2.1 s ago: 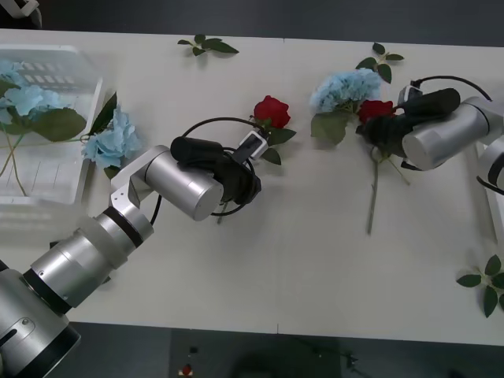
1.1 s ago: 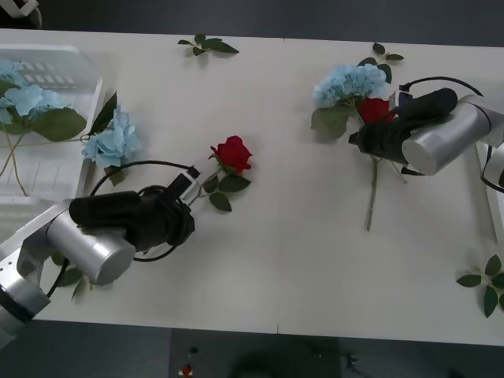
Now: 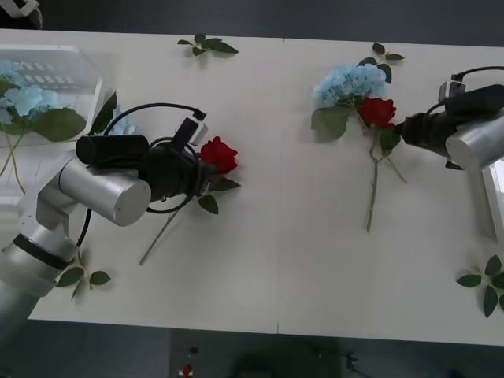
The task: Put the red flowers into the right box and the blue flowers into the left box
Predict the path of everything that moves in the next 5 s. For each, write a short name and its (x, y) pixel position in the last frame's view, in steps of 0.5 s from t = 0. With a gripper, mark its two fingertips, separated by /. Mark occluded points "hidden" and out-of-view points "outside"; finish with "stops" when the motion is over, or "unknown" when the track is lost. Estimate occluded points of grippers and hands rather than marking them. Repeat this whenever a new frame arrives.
red rose: (202, 187) (202, 188) (202, 190) (192, 153) (182, 116) (172, 79) (220, 81) (253, 81) (261, 79) (264, 77) (285, 76)
red rose: (379, 147) (371, 150) (359, 154) stops
blue hydrangea: (352, 109) (348, 111) (342, 113) stops
robot's left gripper: (219, 174)/(186, 153) (224, 188)/(193, 168) (215, 191)/(207, 186) (220, 168)/(219, 168) (238, 98)/(237, 98) (185, 53)/(185, 53) (226, 78)/(226, 78) (273, 80)/(273, 79) (276, 79)/(275, 79) (278, 75)/(278, 74) (302, 56)/(302, 56)
robot's right gripper: (399, 130)/(437, 141) (379, 148)/(417, 153) (360, 156)/(397, 161) (347, 163)/(382, 169) (329, 152)/(361, 165) (376, 136)/(411, 150) (371, 151)/(408, 168) (347, 152)/(382, 169) (340, 138)/(374, 156) (366, 141)/(401, 150) (369, 154)/(400, 152)

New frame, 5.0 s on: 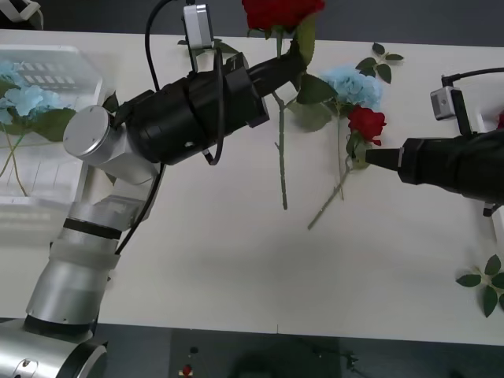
red rose: (285, 76) (297, 75) (304, 75) (306, 76) (307, 76) (307, 76) (307, 76) (309, 75) (310, 74) hidden hidden
robot's left gripper: (302, 56)/(302, 56) (320, 44)/(320, 44) (319, 42)/(319, 42) (326, 46)/(326, 46) (326, 46)/(326, 46) (326, 46)/(326, 46) (326, 45)/(325, 45) (325, 45)/(325, 45) (298, 53)/(291, 48) (164, 89)/(168, 75) (122, 120)/(122, 109)
robot's right gripper: (369, 154)/(400, 152) (378, 191)/(395, 167) (363, 205)/(371, 170) (327, 196)/(336, 167) (312, 171)/(314, 150) (294, 170)/(296, 151) (277, 151)/(280, 140) (279, 144)/(279, 144) (285, 136)/(285, 136) (431, 123)/(432, 123) outside

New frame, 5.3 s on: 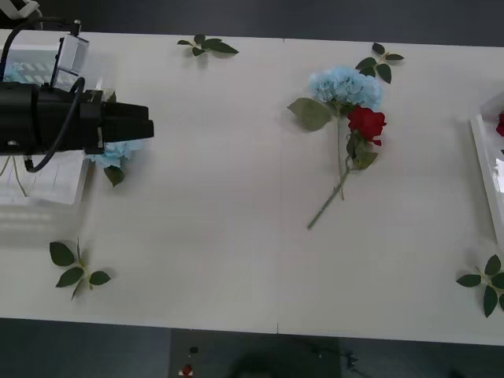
red rose: (356, 153) (356, 153) (356, 153) (356, 153) (356, 153) (356, 153) (356, 153) (357, 153) (358, 154) (357, 154) (367, 134)
blue hydrangea: (339, 113) (339, 113) (339, 113) (339, 113) (339, 113) (339, 113) (339, 113) (341, 114) (343, 115) (350, 115) (348, 111)
robot's left gripper: (154, 126)/(150, 113) (180, 116)/(173, 99) (180, 116)/(173, 99) (176, 132)/(173, 104) (163, 131)/(162, 104) stops
robot's right gripper: outside outside (491, 154)/outside (394, 123)/(416, 151) (369, 128)/(398, 153) (357, 140)/(390, 160) (348, 142)/(381, 162) (345, 141)/(381, 154) (352, 141)/(376, 149) (359, 146)/(359, 146) (368, 124)/(368, 124)

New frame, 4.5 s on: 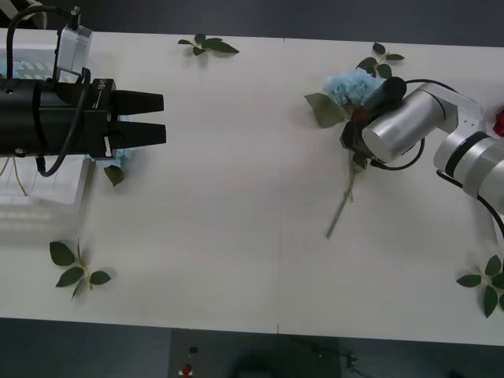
red rose: (357, 154) (367, 134) (399, 119) (466, 133) hidden hidden hidden hidden hidden hidden hidden
robot's right gripper: (359, 146)/(359, 146) (368, 124)/(368, 124) (387, 110)/(388, 110) (478, 90)/(479, 90) outside outside outside outside (393, 116)/(428, 135) (340, 110)/(378, 124) (339, 111)/(375, 126)

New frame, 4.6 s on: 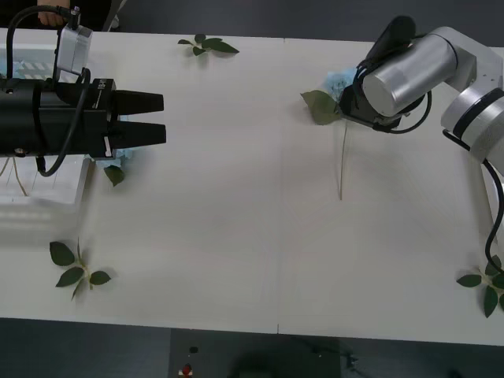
blue hydrangea: (349, 113) (349, 113) (349, 113) (349, 113) (348, 110) (347, 107) (348, 96) (356, 56) (346, 36) (307, 23) (292, 13)
robot's right gripper: (338, 110)/(377, 124) (339, 112)/(375, 127) (337, 123)/(373, 135) (337, 128)/(373, 138) (336, 138)/(359, 145) (345, 140)/(345, 140) (335, 118)/(335, 118) (353, 89)/(353, 89) (340, 73)/(341, 72) (296, 55)/(296, 55) (278, 52)/(278, 52)

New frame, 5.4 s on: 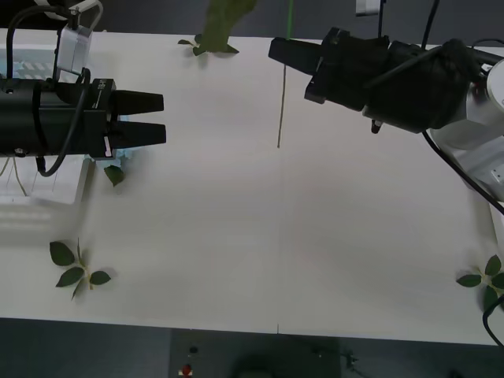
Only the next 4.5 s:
blue hydrangea: (284, 6) (257, 17) (252, 20) (252, 20) (235, 18) (191, 12) (148, 6) hidden hidden hidden
robot's left gripper: (163, 131)/(162, 104) (163, 158)/(162, 133) (203, 162)/(199, 136) (274, 159)/(263, 130) (298, 141)/(292, 129) (288, 136)/(288, 136) (243, 111)/(243, 111) (97, 59)/(97, 59) outside outside
robot's right gripper: (271, 43)/(271, 43) (246, 55)/(246, 55) (239, 58)/(239, 57) (239, 57)/(239, 57) (239, 57)/(239, 57) (237, 59)/(241, 56) (229, 67)/(248, 50) (228, 67)/(248, 49) (227, 56)/(246, 39) (306, 85)/(323, 65)

